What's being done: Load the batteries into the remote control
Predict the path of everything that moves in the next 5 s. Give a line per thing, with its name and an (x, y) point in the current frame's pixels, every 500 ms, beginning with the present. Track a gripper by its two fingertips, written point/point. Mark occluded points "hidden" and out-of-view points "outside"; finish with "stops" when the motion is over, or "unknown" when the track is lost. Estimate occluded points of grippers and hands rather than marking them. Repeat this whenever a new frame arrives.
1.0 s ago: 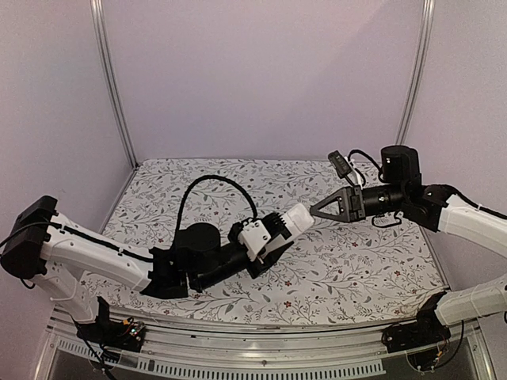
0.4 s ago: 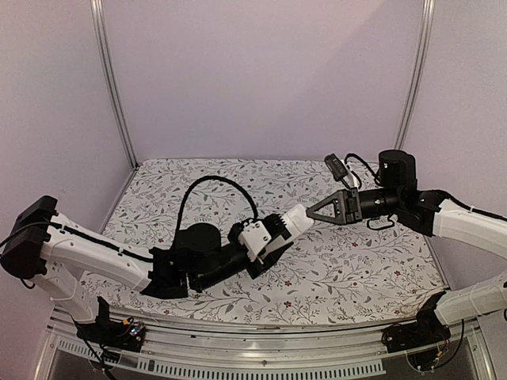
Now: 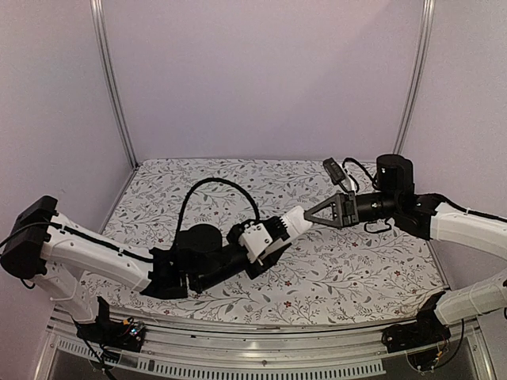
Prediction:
white remote control with red face: (284, 232) (276, 229) (268, 222) (263, 213) (270, 213) (278, 207) (279, 201) (278, 201) (277, 199) (273, 192) (271, 189)
robot's left gripper: (276, 223)/(290, 244) (272, 221)/(286, 241) (264, 216)/(279, 235) (255, 205)/(273, 222) (265, 203)/(282, 221) (271, 200)/(288, 219) (271, 194)/(289, 212) (270, 194)/(288, 212) (268, 196)/(285, 213) (266, 189)/(284, 207) (262, 182)/(281, 198)
robot's right gripper: (304, 218)/(305, 218) (297, 216)/(298, 217) (287, 211)/(288, 211) (278, 196)/(279, 196) (269, 212)/(272, 211) (269, 218)/(278, 213) (289, 185)/(300, 183) (291, 182)/(294, 182) (288, 189)/(290, 190) (275, 199)/(280, 199) (280, 182)/(285, 181)

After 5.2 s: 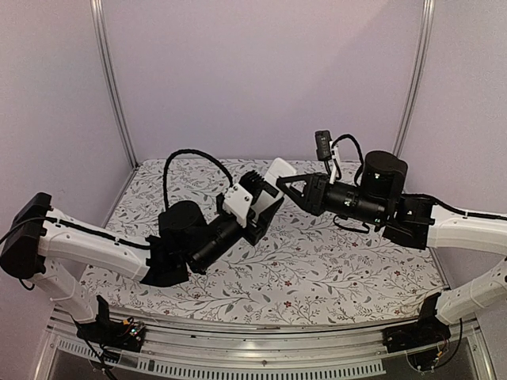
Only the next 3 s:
white remote control with red face: (270, 188) (272, 188) (321, 201) (315, 226) (311, 239) stops
robot's left gripper: (262, 182)/(281, 198) (255, 180)/(286, 206) (205, 180)/(240, 200) (193, 185)/(228, 203) (190, 184)/(225, 201) (185, 182)/(220, 198) (158, 182)/(190, 185)
robot's right gripper: (277, 182)/(281, 181) (281, 177)/(284, 177) (313, 187)/(316, 185) (310, 222)/(312, 218) (299, 245)/(305, 230) (286, 261)/(293, 239) (360, 186)/(384, 191)

